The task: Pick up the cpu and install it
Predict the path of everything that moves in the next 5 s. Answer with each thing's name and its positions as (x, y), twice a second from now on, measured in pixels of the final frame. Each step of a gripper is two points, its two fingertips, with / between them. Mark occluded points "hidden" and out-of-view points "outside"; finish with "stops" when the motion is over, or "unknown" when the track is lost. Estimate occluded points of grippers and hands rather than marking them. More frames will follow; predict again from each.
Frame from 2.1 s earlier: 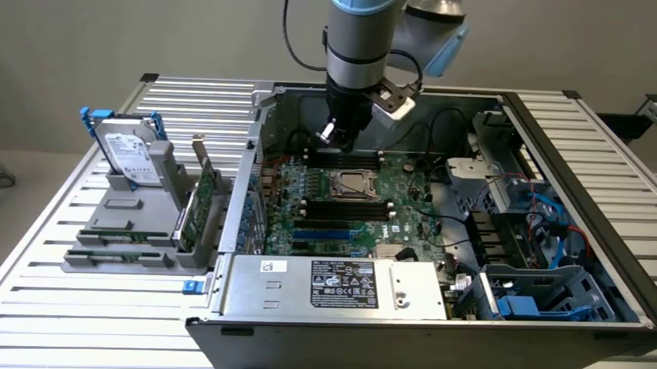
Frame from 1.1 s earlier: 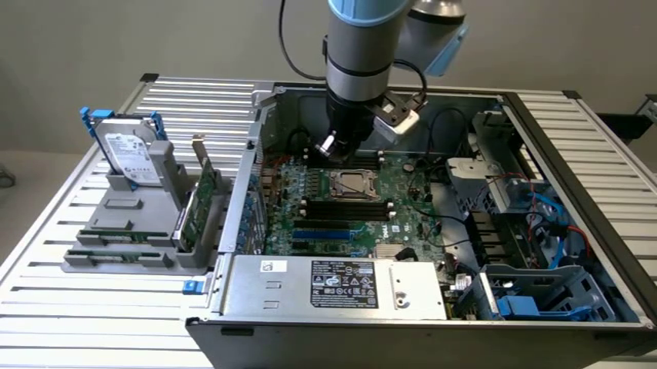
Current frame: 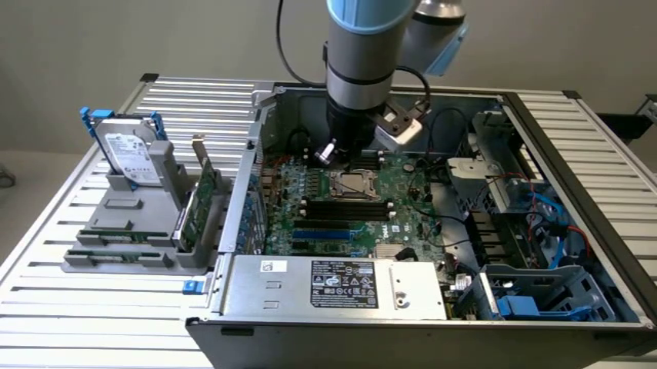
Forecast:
gripper: (348, 168)/(348, 168) (348, 171)/(348, 171) (346, 174)/(346, 174) (342, 176)/(342, 176) (340, 180)/(340, 180) (339, 184)/(340, 184) (339, 185)/(340, 185) (339, 186)/(339, 185) stops

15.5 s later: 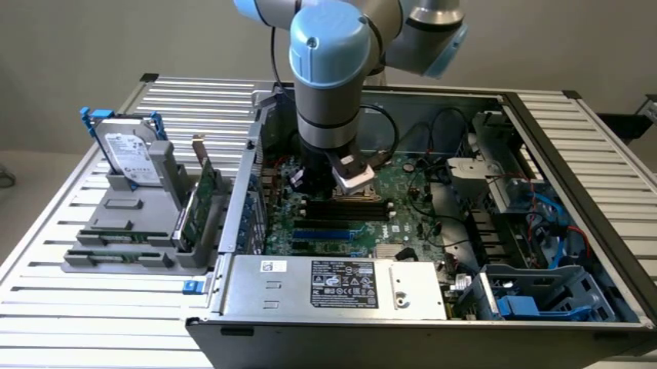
gripper: (326, 195)/(327, 195) (326, 196)/(327, 195) (326, 196)/(327, 196) (326, 196)/(327, 196) (326, 197)/(327, 196) (326, 198)/(327, 198) (327, 194)/(327, 194) (327, 188)/(327, 188) (327, 181)/(328, 181) (327, 175)/(327, 174) (326, 172)/(326, 172)

